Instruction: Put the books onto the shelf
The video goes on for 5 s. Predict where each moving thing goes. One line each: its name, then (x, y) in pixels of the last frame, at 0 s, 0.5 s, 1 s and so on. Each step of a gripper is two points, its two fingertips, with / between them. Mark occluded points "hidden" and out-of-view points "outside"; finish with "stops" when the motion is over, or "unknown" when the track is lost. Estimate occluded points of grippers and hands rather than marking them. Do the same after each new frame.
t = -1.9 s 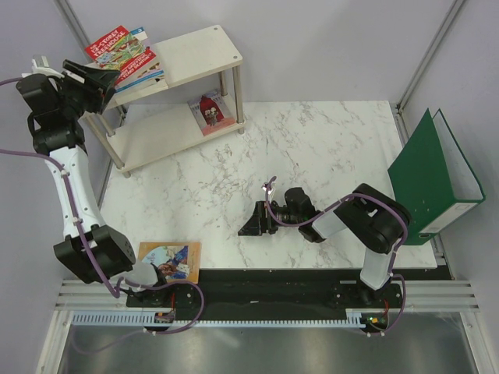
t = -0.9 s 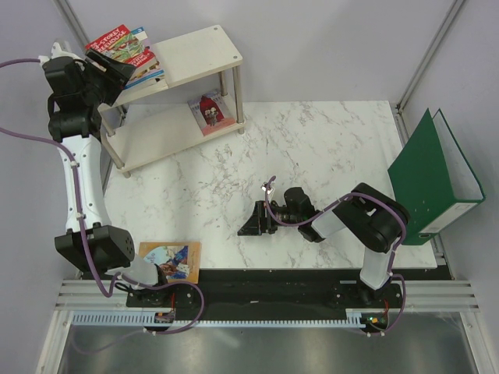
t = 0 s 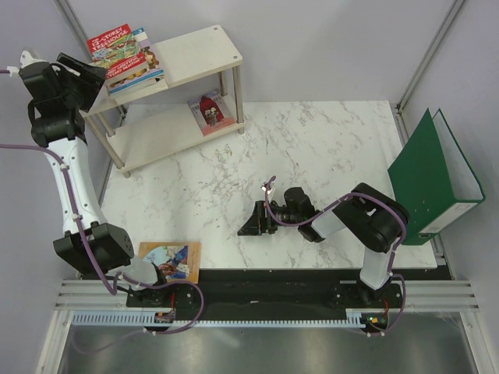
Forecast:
robot's left gripper: (95, 88)/(104, 70) (105, 88)/(111, 73) (106, 80)/(107, 77) (107, 80)/(108, 78) (112, 87)/(114, 82) (110, 81)/(116, 69) (121, 76)/(127, 64) (117, 82)/(124, 70) (108, 82)/(114, 69) (94, 80)/(101, 67) (97, 90)/(104, 74)

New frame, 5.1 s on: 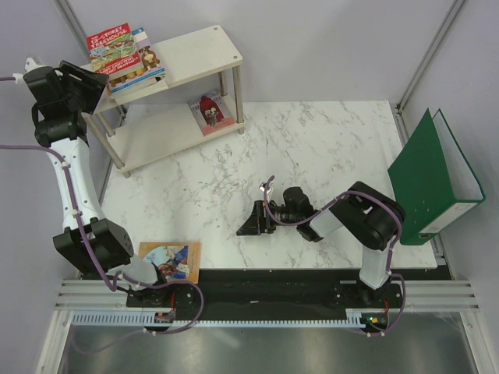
red Treehouse book: (115, 52) (115, 51) (115, 50) (118, 54) (127, 59) (143, 58) (144, 58) (142, 59) (135, 62) (130, 63) (130, 64)
robot's left gripper: (99, 91)/(105, 76) (100, 84)/(103, 74) (99, 74)/(99, 74) (102, 81)/(102, 81) (111, 81)/(111, 81) (120, 86)/(121, 77) (120, 83)/(121, 81) (118, 85)/(118, 83) (106, 86)/(106, 84) (103, 92)/(103, 90) (113, 96)/(112, 90)

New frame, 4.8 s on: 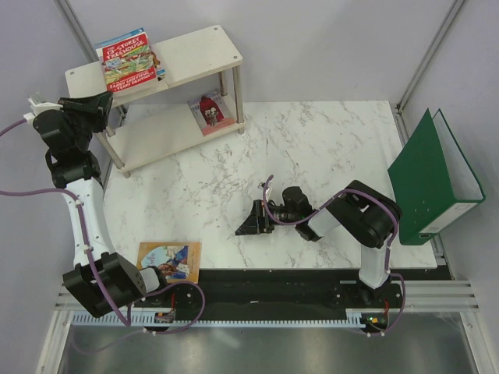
robot's left gripper: (109, 95)/(109, 93) (113, 97)/(112, 85) (114, 89)/(114, 89) (115, 92)/(115, 92) (108, 85)/(108, 85) (104, 82)/(104, 82) (105, 86)/(103, 77) (107, 90)/(104, 76) (101, 107)/(104, 92) (158, 184)/(167, 174) (169, 214)/(180, 206)
robot's right gripper: (237, 233)/(246, 232) (237, 233)/(246, 232) (237, 234)/(246, 233) (237, 234)/(246, 233) (237, 234)/(246, 233) (237, 234)/(246, 233) (237, 234)/(246, 233) (237, 234)/(246, 233) (237, 233)/(246, 232) (236, 219)/(253, 216) (212, 234)/(225, 232)

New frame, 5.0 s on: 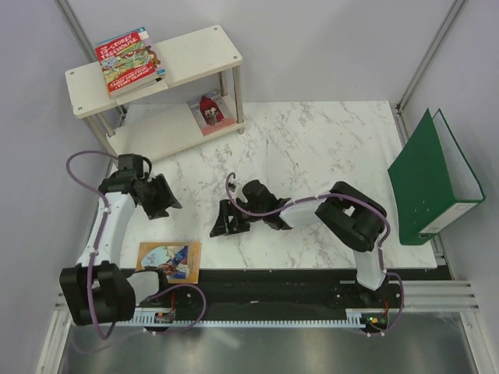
orange Othello book: (168, 262) (168, 262) (167, 261) (164, 259) (173, 251) (203, 231) (226, 223) (236, 221) (240, 221) (242, 225) (242, 226)
robot's left gripper: (169, 214)/(180, 206) (177, 230)/(190, 225) (182, 238)/(195, 234) (185, 241)/(196, 238) (180, 233)/(191, 231) (175, 222)/(183, 221) (195, 221)/(195, 221) (208, 229)/(213, 229) (210, 227)/(214, 227) (227, 194)/(236, 194) (212, 233)/(226, 229)
robot's right gripper: (211, 234)/(225, 232) (193, 246)/(204, 245) (193, 254)/(201, 253) (194, 246)/(194, 246) (200, 238)/(200, 238) (231, 221)/(231, 221) (263, 217)/(263, 217) (264, 208)/(277, 210) (245, 200)/(256, 200) (254, 224)/(264, 223) (254, 224)/(264, 224)

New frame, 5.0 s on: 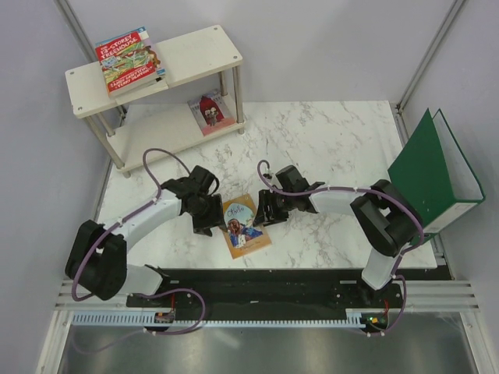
orange Othello book: (242, 226) (236, 226) (232, 223) (233, 223) (232, 211) (229, 199) (227, 154) (193, 63) (149, 21) (119, 25) (119, 42)
robot's left gripper: (212, 233)/(226, 229) (221, 243)/(234, 238) (223, 244)/(236, 238) (223, 243)/(236, 237) (222, 234)/(234, 228) (223, 217)/(229, 213) (224, 196)/(224, 196) (195, 73)/(195, 73) (152, 54)/(152, 54) (117, 49)/(117, 49) (113, 60)/(113, 59)
robot's right gripper: (254, 224)/(264, 224) (250, 224)/(257, 225) (247, 217)/(251, 217) (247, 221)/(249, 221) (246, 211)/(246, 211) (244, 198)/(244, 198) (244, 191)/(251, 194) (265, 208)/(283, 208) (278, 217)/(299, 215) (281, 228)/(301, 226) (281, 228)/(301, 227)

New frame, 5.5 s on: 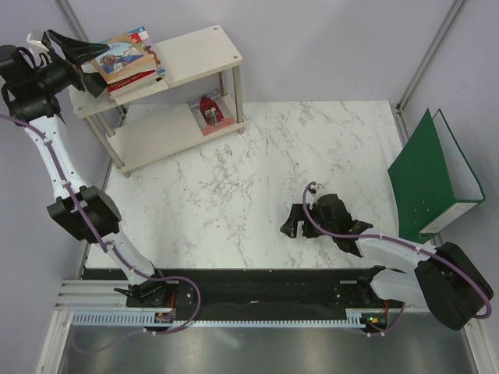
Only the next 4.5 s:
orange Othello book: (119, 59) (123, 62) (124, 65) (127, 64) (130, 61) (140, 57) (135, 55) (128, 57) (127, 59) (127, 61)
robot's left gripper: (116, 73)/(109, 48) (119, 78)/(112, 52) (127, 78)/(125, 68) (136, 91)/(136, 91) (141, 86)/(141, 86) (148, 83)/(148, 83) (131, 76)/(128, 64) (108, 80)/(104, 66) (105, 88)/(100, 72) (103, 91)/(101, 80)

